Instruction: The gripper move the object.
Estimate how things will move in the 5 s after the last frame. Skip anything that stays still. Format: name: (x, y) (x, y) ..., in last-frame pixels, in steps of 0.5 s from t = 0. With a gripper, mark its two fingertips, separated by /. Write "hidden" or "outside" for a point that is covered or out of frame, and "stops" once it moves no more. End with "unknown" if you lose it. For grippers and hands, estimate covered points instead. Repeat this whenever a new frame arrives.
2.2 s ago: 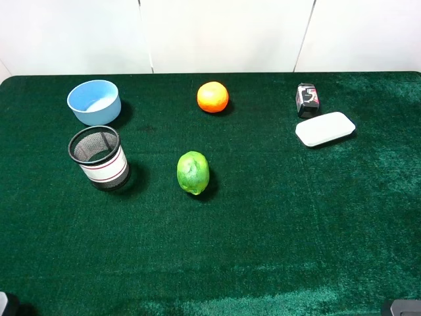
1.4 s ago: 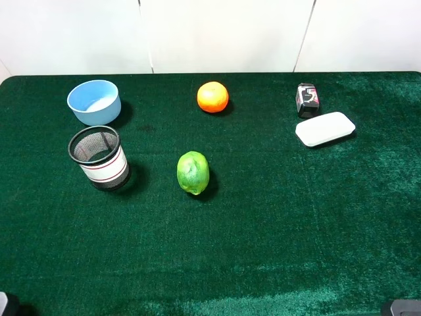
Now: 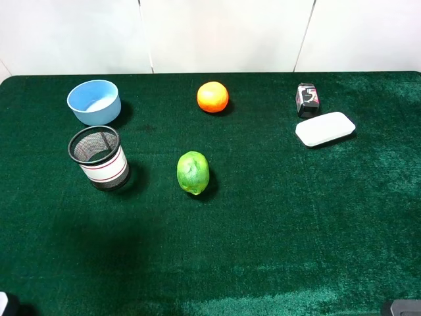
light blue bowl: (94, 103) (94, 103) (94, 103) (94, 103) (94, 103) (94, 103) (95, 103) (96, 103) (93, 97) (85, 85) (82, 70)
black robot gripper: outside outside outside (82, 83)/(120, 97) (92, 97)/(128, 111) (103, 109)/(133, 121) (112, 111)/(128, 119) (118, 113)/(122, 116) (116, 109)/(120, 112) (111, 97)/(115, 99) (111, 85)/(116, 87)

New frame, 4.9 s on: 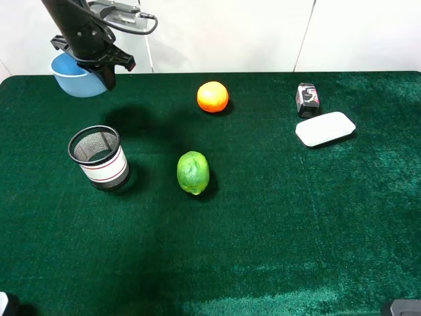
light blue bowl: (79, 73) (107, 67) (145, 68) (188, 88) (219, 111) (236, 135) (253, 159) (256, 177) (251, 190) stops
black robot gripper: (107, 88)/(112, 90) (136, 84)/(140, 86) (173, 89)/(178, 92) (214, 114)/(220, 116) (244, 138)/(249, 142) (257, 160)/(262, 163) (270, 181)/(275, 185) (272, 195)/(277, 199) (266, 206)/(271, 210) (255, 197)/(281, 221) (255, 178)/(295, 219)

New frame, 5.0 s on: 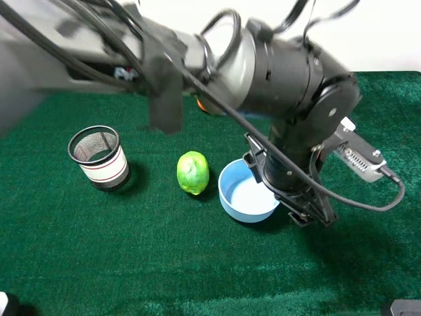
black robot gripper: (255, 178)/(295, 219) (243, 145)/(292, 196) (216, 100)/(273, 153) (176, 47)/(241, 93) (73, 15)/(159, 74) outside outside outside outside outside outside

